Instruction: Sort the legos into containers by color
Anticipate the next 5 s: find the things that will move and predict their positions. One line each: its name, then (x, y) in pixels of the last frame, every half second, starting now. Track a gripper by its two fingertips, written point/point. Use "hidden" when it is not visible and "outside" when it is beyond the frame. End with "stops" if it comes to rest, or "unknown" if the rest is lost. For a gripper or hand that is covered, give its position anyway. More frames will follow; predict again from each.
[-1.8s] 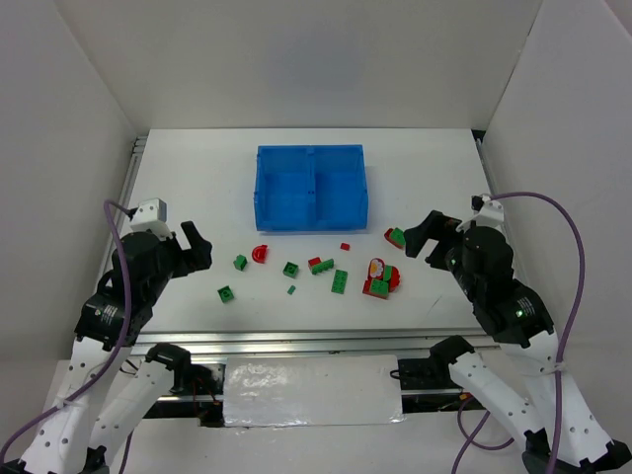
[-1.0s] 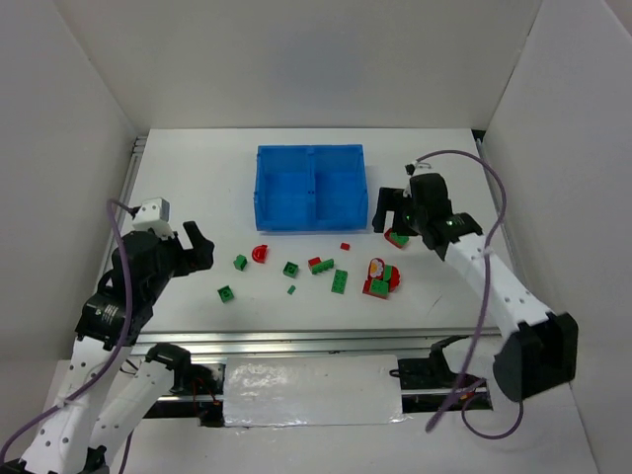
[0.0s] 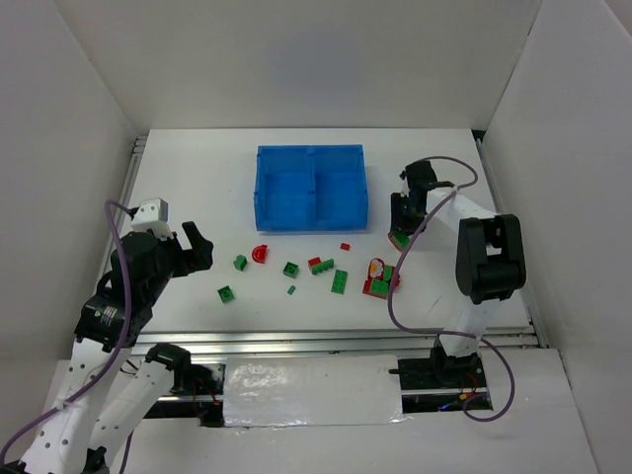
red rounded lego brick: (397, 241) (399, 242) (389, 237) (345, 234) (304, 252) (298, 254) (296, 256) (296, 253) (271, 234) (250, 214) (266, 194)
green rectangular lego brick: (401, 238) (403, 239) (393, 236) (352, 235) (313, 256) (307, 257) (305, 255) (304, 252) (346, 217) (344, 191) (343, 191)
robot's left gripper: (174, 247)/(210, 242) (175, 248)/(211, 242) (176, 248)/(212, 243) (255, 237)/(274, 246) (295, 243)/(304, 259) (299, 249)/(302, 257) (295, 249)/(298, 258) (296, 248)/(299, 256) (268, 228)/(276, 232) (239, 215)/(251, 215) (253, 189)/(266, 187)
robot's right gripper: (392, 233)/(404, 234) (394, 233)/(406, 234) (399, 227)/(411, 230) (335, 224)/(342, 223) (306, 245)/(309, 242) (300, 253)/(301, 243) (307, 262)/(307, 252) (304, 257)/(304, 251) (346, 222)/(352, 218) (339, 178)/(351, 180) (336, 162)/(366, 167)

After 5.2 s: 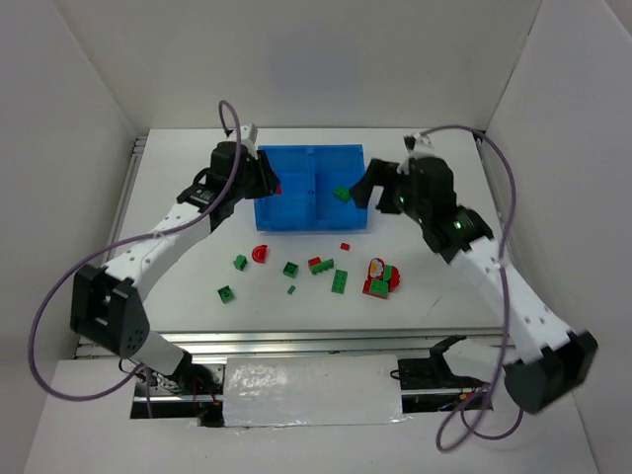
red rounded lego brick: (275, 187) (285, 195) (292, 200) stops
flat green lego plate: (340, 281) (340, 281) (339, 281) (337, 281) (334, 257) (329, 190) hidden (336, 179) stops
robot's left gripper: (263, 181)/(276, 180) (263, 173)/(292, 170) (231, 179)/(266, 173) (182, 230)/(219, 225) (194, 255)/(230, 252) (208, 257)/(243, 256) (164, 253)/(203, 247) stops
robot's right gripper: (350, 190)/(382, 193) (357, 263)/(387, 265) (329, 271)/(355, 272) (335, 280)/(344, 281) (331, 247)/(343, 247) (322, 167)/(343, 168) (303, 232)/(326, 229) (286, 277)/(295, 277) (284, 285)/(294, 284) (283, 286)/(297, 286) (289, 288)/(305, 286)

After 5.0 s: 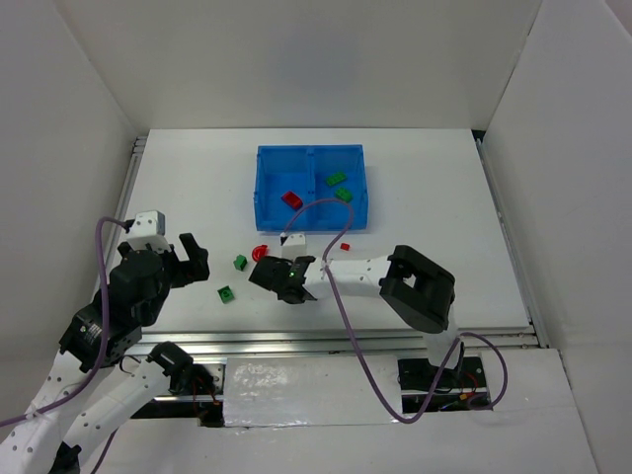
red square lego brick: hidden hidden hidden hidden (315, 263) (315, 263) (315, 263) (315, 263) hidden (303, 280) (305, 281)
robot's left gripper: (167, 254)/(205, 249) (168, 254)/(206, 250) (168, 254)/(207, 250) (167, 254)/(205, 250) (166, 254)/(204, 249) (167, 253)/(206, 249) (172, 253)/(211, 249) (173, 253)/(212, 250) (177, 254)/(215, 251) (266, 254)/(288, 256) (291, 273)/(308, 275)
robot's right gripper: (289, 288)/(305, 287) (293, 293)/(302, 292) (296, 289)/(300, 289) (302, 279)/(302, 279) (356, 182)/(356, 182) (332, 178)/(358, 177) (306, 264)/(333, 254) (307, 270)/(333, 261) (313, 275)/(334, 266) (297, 293)/(315, 272) (298, 287)/(316, 267)

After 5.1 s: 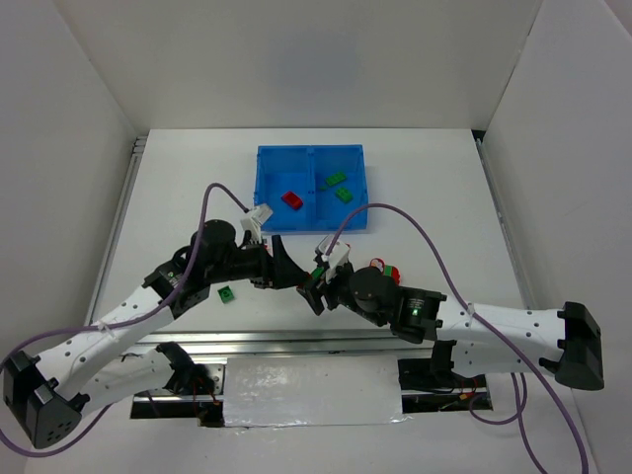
red square lego brick: (305, 281) (304, 273) (284, 231) hidden (284, 183) stops
long green lego brick: (316, 276) (317, 274) (327, 283) (349, 261) hidden hidden hidden (336, 214) (336, 214) hidden (336, 214)
green square lego brick: hidden hidden (290, 270) (290, 270) (290, 270) (290, 270) (290, 270) (290, 270) hidden hidden (332, 185)
robot's left gripper: (294, 276)/(310, 277) (299, 275)/(307, 276) (279, 227)/(289, 229) (272, 167)/(286, 164) (250, 168)/(280, 159) (182, 213)/(218, 210) (169, 242)/(207, 237) (163, 243)/(201, 237) (165, 243)/(203, 238) (167, 244)/(205, 238) (170, 244)/(207, 238)
robot's right gripper: (297, 287)/(316, 266) (298, 284)/(316, 263) (313, 289)/(331, 268) (333, 262)/(357, 250) (348, 192)/(373, 193) (330, 179)/(358, 179) (306, 218)/(336, 208) (285, 279)/(303, 256) (286, 273)/(291, 266) (311, 188)/(322, 185) (320, 176)/(350, 171)

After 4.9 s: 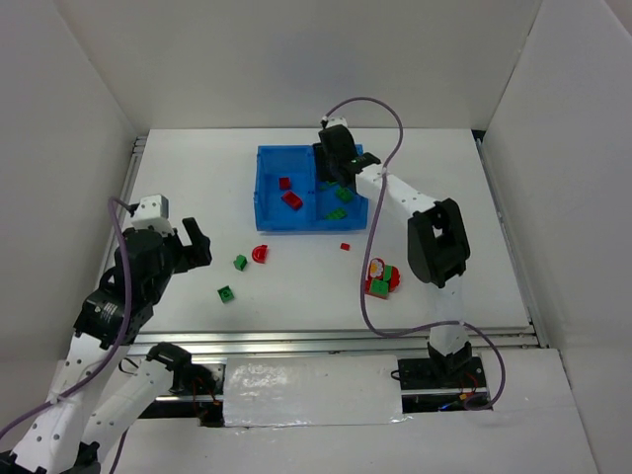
green square lego brick: (331, 182) (336, 196) (337, 199) (337, 199) (337, 199) (337, 199) (337, 199) (343, 200) hidden (345, 200) (345, 200)
green square lego brick: (226, 294) (226, 294) (226, 294) (226, 294) hidden hidden hidden hidden hidden (336, 185) (336, 185)
robot's left gripper: (169, 244)/(207, 238) (169, 242)/(206, 237) (173, 242)/(210, 237) (119, 262)/(154, 239) (122, 258)/(157, 235) (128, 255)/(163, 234) (152, 245)/(188, 232) (163, 243)/(198, 232) (212, 259)/(241, 249) (224, 262)/(241, 257) (224, 257)/(233, 254)
robot's right gripper: (323, 173)/(342, 170) (342, 189)/(375, 191) (340, 270)/(370, 269) (224, 279)/(253, 267) (218, 300)/(239, 287) (243, 297)/(253, 291) (323, 193)/(335, 193) (316, 176)/(348, 175) (319, 214)/(350, 210) (317, 234)/(347, 227) (315, 235)/(344, 228)

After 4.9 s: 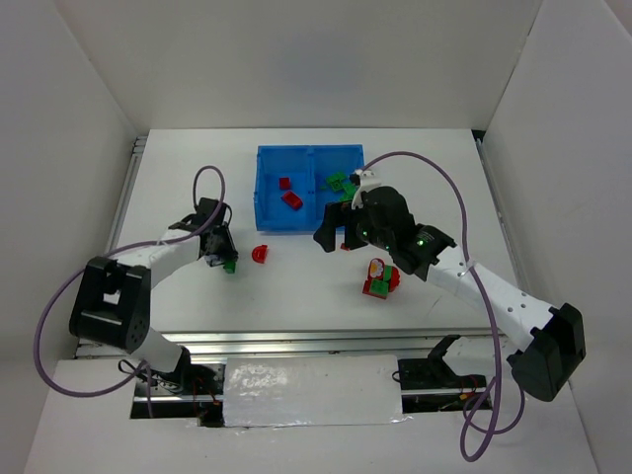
small green lego brick: (229, 266) hidden hidden (335, 197) (334, 199) (334, 199) (334, 199) hidden hidden hidden (334, 199)
tiny red lego piece: (345, 246) (345, 246) (345, 246) (345, 246) hidden hidden hidden hidden hidden (294, 192) (294, 192)
robot's left gripper: (225, 261)/(234, 258) (281, 195)/(290, 194) (337, 161)/(351, 163) (296, 140)/(329, 140) (187, 215)/(225, 209) (187, 246)/(224, 245) (188, 245)/(226, 245) (186, 245)/(224, 244) (178, 247)/(216, 242) (211, 255)/(246, 249) (239, 252)/(270, 251)
robot's right gripper: (315, 236)/(344, 229) (346, 218)/(379, 219) (385, 222)/(418, 227) (359, 233)/(393, 236) (337, 251)/(366, 254) (339, 246)/(358, 249) (342, 246)/(353, 247) (328, 248)/(336, 248) (283, 189)/(291, 189) (277, 173)/(309, 167) (327, 202)/(362, 197)

